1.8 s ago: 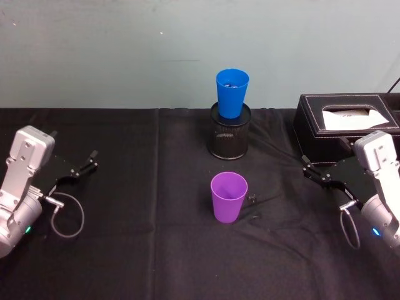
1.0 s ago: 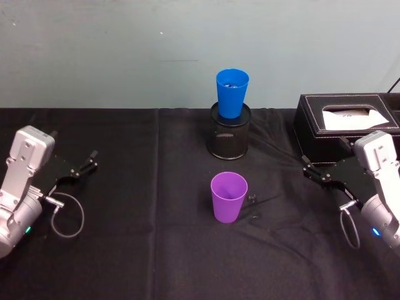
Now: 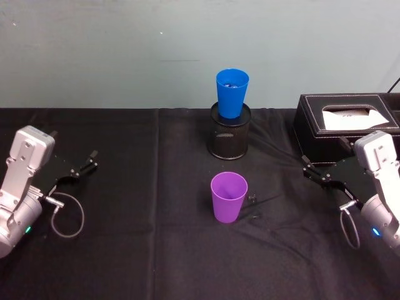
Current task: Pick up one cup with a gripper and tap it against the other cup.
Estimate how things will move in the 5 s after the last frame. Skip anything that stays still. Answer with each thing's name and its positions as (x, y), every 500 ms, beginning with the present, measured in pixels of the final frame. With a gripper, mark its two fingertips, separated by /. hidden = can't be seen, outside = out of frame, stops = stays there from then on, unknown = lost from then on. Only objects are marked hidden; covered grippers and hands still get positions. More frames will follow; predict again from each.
purple plastic cup: (229, 196) (229, 196) (229, 196) (229, 196) (229, 196) (229, 196) (229, 196) (229, 196) (229, 195) (229, 193) (231, 178)
robot's right gripper: (305, 159)/(340, 140) (305, 159)/(340, 140) (305, 159)/(340, 140) (296, 166)/(330, 144) (253, 222)/(279, 193) (234, 217)/(259, 188) (223, 210)/(247, 183) (213, 201)/(238, 175) (210, 198)/(235, 173) (213, 195)/(232, 175) (212, 183)/(231, 162)

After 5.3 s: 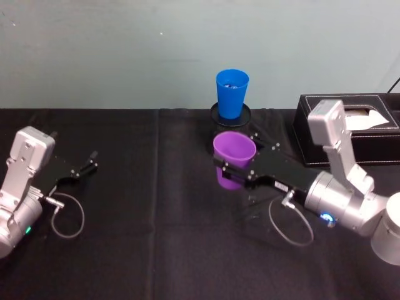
purple plastic cup: (234, 159) (237, 144) (237, 144) (237, 144) (237, 144) (237, 144) (237, 144) (237, 144) (237, 144) (233, 148) (232, 140)
robot's right gripper: (216, 157)/(236, 136) (218, 142)/(239, 122) (218, 142)/(239, 122) (218, 143)/(239, 123) (218, 143)/(239, 123) (218, 143)/(239, 123) (218, 143)/(239, 123) (218, 143)/(239, 123) (218, 143)/(239, 123) (215, 147)/(236, 126) (212, 138)/(233, 120)

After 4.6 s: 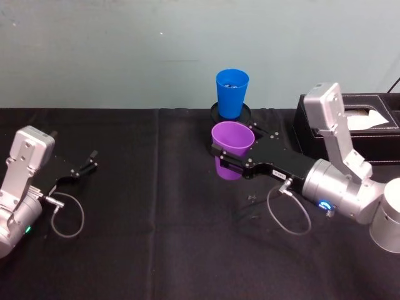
purple plastic cup: (232, 149) (231, 138) (232, 126) (235, 114) (236, 103) (236, 100) stops
blue plastic cup: (232, 92) (232, 91) (232, 91) (232, 90) (231, 84) stops
robot's right gripper: (214, 148)/(235, 127) (213, 134)/(234, 117) (216, 122)/(238, 107) (218, 109)/(240, 95) (219, 96)/(242, 83) stops

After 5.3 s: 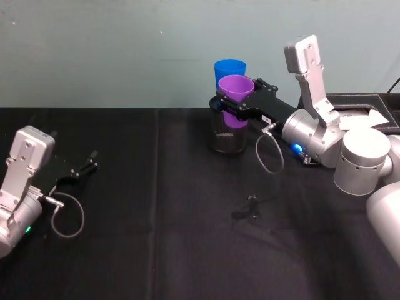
purple plastic cup: (236, 100) (236, 100) (236, 100) (234, 105) (231, 110) (231, 122) (231, 138) (234, 170) (233, 184) (233, 189) (233, 192)
blue plastic cup: (229, 83) (229, 83) (229, 83) (230, 87) (231, 90) stops
robot's right gripper: (219, 94)/(241, 81) (219, 94)/(241, 81) (219, 94)/(241, 81) (215, 99)/(237, 85) (213, 105)/(235, 91) (213, 113)/(235, 98) (212, 131)/(234, 114) (216, 167)/(237, 149) (217, 184)/(237, 165) (216, 190)/(237, 171) (216, 193)/(237, 175)

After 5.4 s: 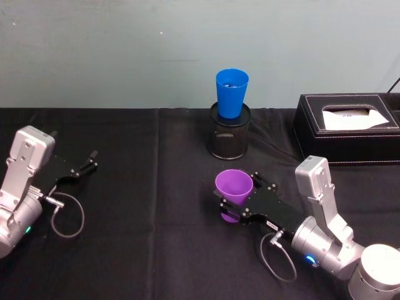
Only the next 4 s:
robot's right gripper: (216, 194)/(238, 174) (213, 197)/(241, 172) (215, 176)/(245, 150) (249, 147)/(283, 129) (264, 152)/(299, 138) stops

